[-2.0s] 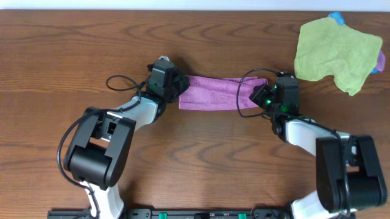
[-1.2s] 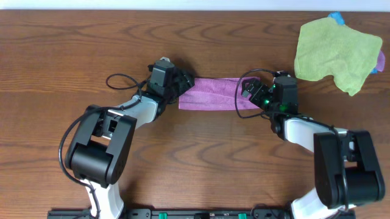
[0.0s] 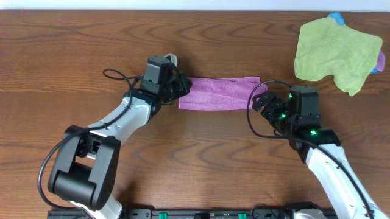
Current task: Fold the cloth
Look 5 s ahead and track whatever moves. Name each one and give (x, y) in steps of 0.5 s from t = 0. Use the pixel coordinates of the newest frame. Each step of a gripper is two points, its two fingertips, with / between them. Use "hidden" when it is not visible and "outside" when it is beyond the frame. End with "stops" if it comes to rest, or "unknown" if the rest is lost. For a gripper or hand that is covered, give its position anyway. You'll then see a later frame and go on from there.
purple cloth: (222, 94) (222, 94) (222, 94) (222, 94) (222, 94) (219, 96) (216, 96) (212, 96) (210, 96) (205, 95) (198, 94)
robot's left gripper: (191, 83)/(191, 82) (188, 85)/(188, 84) (188, 88)/(188, 88) (188, 88)/(188, 88) (188, 89)/(188, 88) (188, 90)/(188, 90) (188, 90)/(188, 90) (188, 91)/(189, 90) (189, 92)/(189, 92) (187, 88)/(187, 88) (161, 79)/(161, 79)
robot's right gripper: (255, 97)/(273, 116) (251, 100)/(268, 119) (253, 99)/(269, 119) (254, 91)/(265, 106) (258, 99)/(258, 100) (253, 98)/(253, 98) (250, 91)/(250, 91) (234, 88)/(234, 88) (228, 88)/(228, 88) (219, 85)/(219, 85) (199, 87)/(199, 87)

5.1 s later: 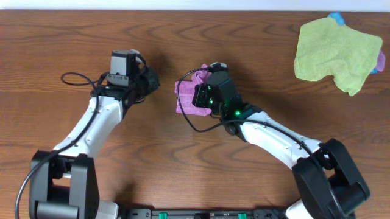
purple cloth: (196, 94) (195, 94) (194, 94) (192, 94) (191, 95) stops
robot's left gripper: (157, 78)/(158, 78) (150, 75)/(150, 75) (149, 76)/(150, 76) (149, 76)/(150, 76) (149, 76)/(150, 76) (144, 75)/(145, 75) (136, 72)/(136, 71) (133, 75)/(142, 68) (132, 77)/(145, 66) (127, 78)/(145, 67) (135, 81)/(151, 71)
robot's right gripper: (196, 88)/(196, 88) (190, 94)/(190, 94) (185, 94)/(185, 94) (180, 97)/(180, 97) (167, 98)/(180, 98) (151, 100)/(174, 99) (147, 100)/(169, 100) (153, 86)/(175, 84) (221, 102)/(248, 93) (260, 148)/(292, 144) (286, 149)/(318, 155)

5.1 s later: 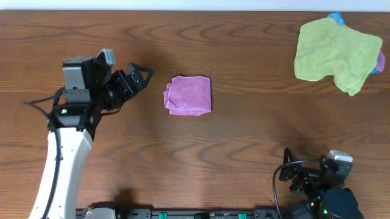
robot's left gripper: (134, 87)/(149, 76) (119, 117)/(134, 105) (157, 125)/(173, 122) (152, 125)/(169, 115) (150, 135)/(161, 122) (161, 127)/(170, 111) (172, 113)/(181, 96) (175, 113)/(183, 94) (178, 109)/(183, 94) (181, 103)/(182, 103) (170, 98)/(171, 98)

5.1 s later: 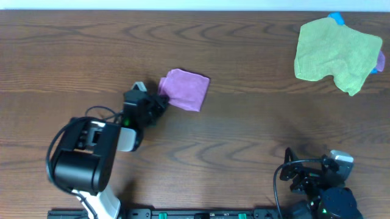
purple cloth: (185, 89) (152, 91) (126, 98) (120, 105) (113, 112) stops
robot's left gripper: (167, 97)/(167, 96) (136, 90)/(136, 90) (112, 99)/(112, 99) (100, 111)/(101, 110) (95, 119)/(96, 118) (90, 127)/(101, 110) (89, 122)/(102, 105) (118, 99)/(139, 97) (121, 97)/(144, 100) (96, 115)/(128, 119) (98, 143)/(128, 143)

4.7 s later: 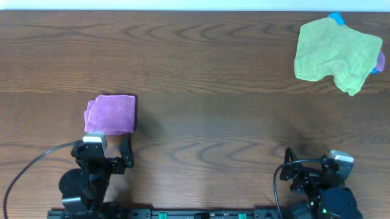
robot's left gripper: (100, 132)/(130, 134) (95, 148)/(125, 147) (101, 155)/(131, 157) (103, 150)/(132, 153) (99, 152)/(127, 152) stops
robot's right gripper: (288, 149)/(321, 155) (288, 149)/(321, 155) (288, 149)/(321, 155) (288, 149)/(321, 155) (288, 149)/(321, 155) (288, 149)/(321, 155) (287, 145)/(321, 151) (272, 156)/(305, 152) (268, 158)/(299, 153) (272, 156)/(304, 155) (272, 156)/(304, 155)

